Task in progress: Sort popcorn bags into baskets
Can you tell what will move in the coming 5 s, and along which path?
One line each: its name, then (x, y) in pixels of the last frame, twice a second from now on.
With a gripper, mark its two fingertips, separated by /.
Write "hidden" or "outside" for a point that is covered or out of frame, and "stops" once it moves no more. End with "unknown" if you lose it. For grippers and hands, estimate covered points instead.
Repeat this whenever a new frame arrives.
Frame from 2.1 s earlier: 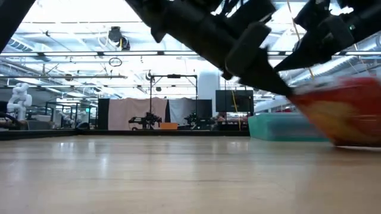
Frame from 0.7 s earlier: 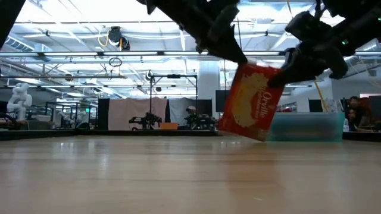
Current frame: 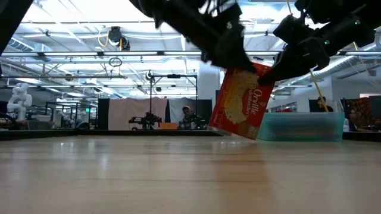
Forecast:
red Orville popcorn bag: (242, 100) (225, 73) (217, 48) (218, 23) (216, 6) (220, 21) (234, 48) (254, 70) (274, 91) (283, 105) (285, 115)
robot's left gripper: (243, 70)/(254, 69) (234, 56)/(235, 56) (212, 27)/(212, 27) outside outside outside (191, 52)/(200, 46) (192, 64)/(199, 59) stops
robot's right gripper: (260, 80)/(260, 80) (254, 69)/(254, 70) (254, 58)/(254, 61) (254, 42)/(253, 47) (239, 10)/(236, 17) (227, 24)/(227, 24) (251, 53)/(251, 53) (278, 86)/(278, 86) (295, 94)/(295, 94) (295, 99)/(296, 99) (285, 96)/(288, 94)

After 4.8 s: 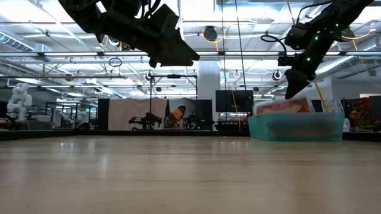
red Orville popcorn bag: (284, 111) (287, 121) stops
robot's left gripper: (193, 64)/(199, 59) (194, 63)/(199, 59) (195, 61)/(200, 56) (198, 54)/(202, 49) (182, 30)/(183, 29) (158, 56)/(159, 56) (141, 78)/(141, 78) (132, 88)/(132, 88) (123, 93)/(123, 93) (124, 84)/(124, 83) (129, 69)/(129, 69)
robot's right gripper: (288, 98)/(291, 97) (291, 102)/(294, 102) (293, 115)/(295, 115) (279, 94)/(280, 94) (257, 51)/(257, 52) (271, 69)/(271, 69) (278, 72)/(277, 72) (285, 82)/(285, 82) (285, 72)/(285, 72) (291, 64)/(291, 64) (295, 64)/(295, 64)

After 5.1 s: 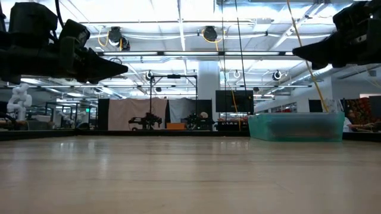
robot's left gripper: (129, 69)/(129, 69) (129, 69)/(129, 69) (129, 70)/(129, 70) (128, 65)/(128, 64) (103, 54)/(103, 53) (74, 39)/(73, 38) (72, 34)/(71, 34) (85, 45)/(84, 45) stops

